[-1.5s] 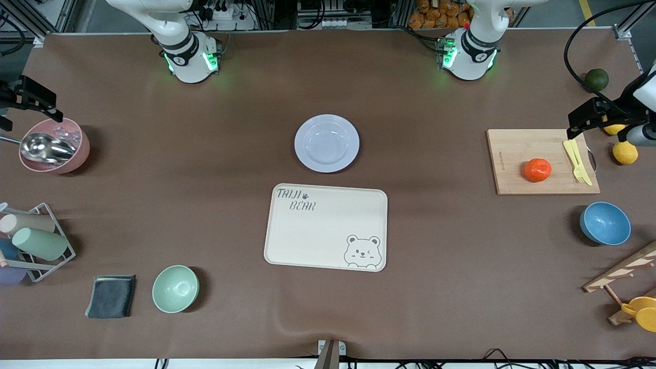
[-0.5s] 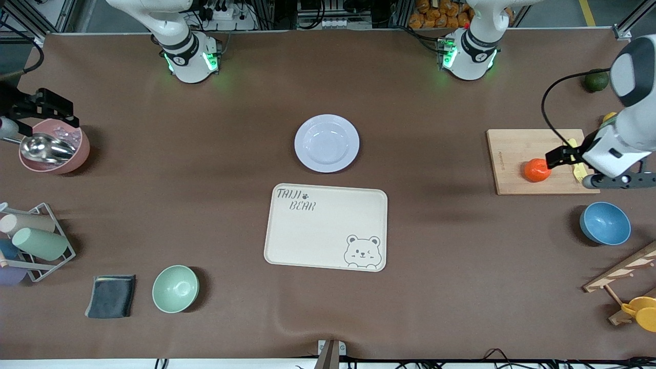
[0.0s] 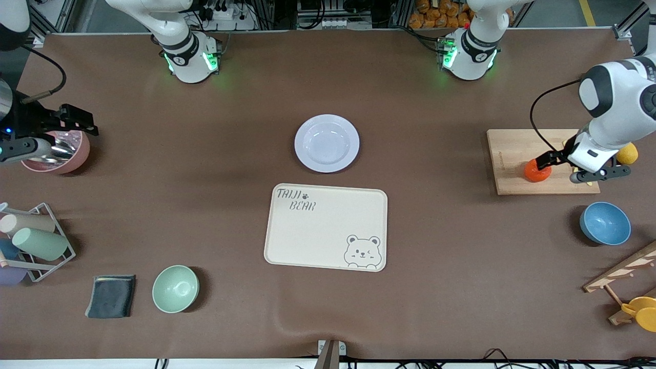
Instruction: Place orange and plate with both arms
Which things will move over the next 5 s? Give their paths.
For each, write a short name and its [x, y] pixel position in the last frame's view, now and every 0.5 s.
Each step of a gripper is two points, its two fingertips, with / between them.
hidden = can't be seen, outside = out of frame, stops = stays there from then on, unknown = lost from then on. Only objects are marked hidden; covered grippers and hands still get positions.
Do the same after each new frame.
orange: [537, 170] [537, 170] [537, 170] [537, 170] [535, 171] [505, 181] [440, 171] hidden hidden hidden [327, 144]
robot's left gripper: [540, 168]/[570, 164] [532, 170]/[560, 167] [533, 172]/[559, 170] [528, 171]/[554, 169] [527, 171]/[547, 170] [508, 184]/[529, 184] [425, 170]/[448, 166] [342, 140]/[362, 133] [322, 140]/[340, 132] [314, 149]/[336, 139] [331, 160]/[357, 145]
robot's right gripper: [57, 141]/[95, 132] [102, 152]/[131, 143] [137, 156]/[160, 149] [166, 162]/[183, 157] [180, 167]/[194, 162] [190, 167]/[202, 164] [198, 168]/[210, 165] [217, 165]/[229, 163] [243, 160]/[255, 157] [262, 158]/[273, 155] [268, 156]/[278, 152]

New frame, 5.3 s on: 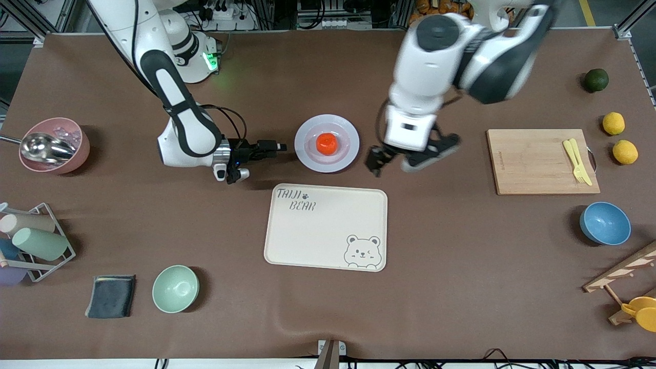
orange: [327, 144] [327, 144] [327, 144] [327, 144] [327, 144] [330, 145] [336, 151] [338, 177] [332, 213] [326, 228] [325, 229]
white plate: [327, 144] [327, 144] [327, 144] [327, 144] [327, 144] [329, 145] [335, 149] [337, 175] [331, 210] [325, 226] [325, 227]
robot's left gripper: [377, 174]/[407, 159] [472, 185]/[508, 174] [556, 157]/[598, 152] [549, 144]/[592, 140] stops
robot's right gripper: [279, 153]/[288, 147] [294, 150]/[301, 142] [293, 151]/[300, 145] [298, 149]/[304, 144] [307, 145]/[311, 141] [309, 145]/[310, 144] [314, 147]/[314, 146] [315, 173]/[316, 173] [308, 205]/[309, 205] [305, 218]/[306, 218] [299, 216]/[308, 217]

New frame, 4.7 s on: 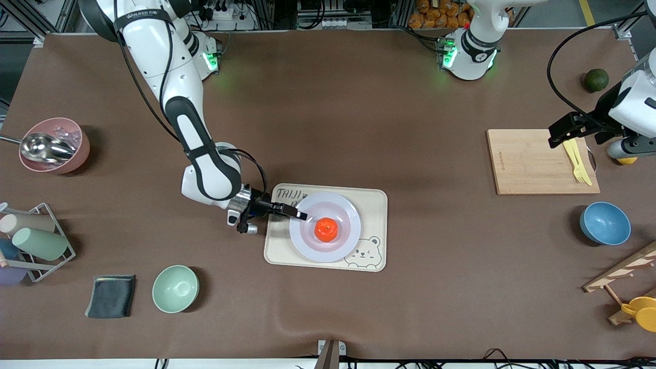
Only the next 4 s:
robot's left gripper: [552, 145]/[594, 141] [552, 145]/[594, 141] [552, 145]/[595, 141] [552, 145]/[595, 141] [555, 144]/[599, 140] [558, 144]/[602, 140] [559, 141]/[603, 137] [559, 134]/[604, 130] [559, 133]/[603, 129]
robot's right gripper: [303, 218]/[308, 218] [297, 214]/[308, 216] [292, 211]/[305, 216] [259, 206]/[275, 209] [187, 193]/[206, 195] [120, 189]/[146, 188] [69, 152]/[100, 148] [46, 131]/[80, 126] [55, 139]/[91, 136]

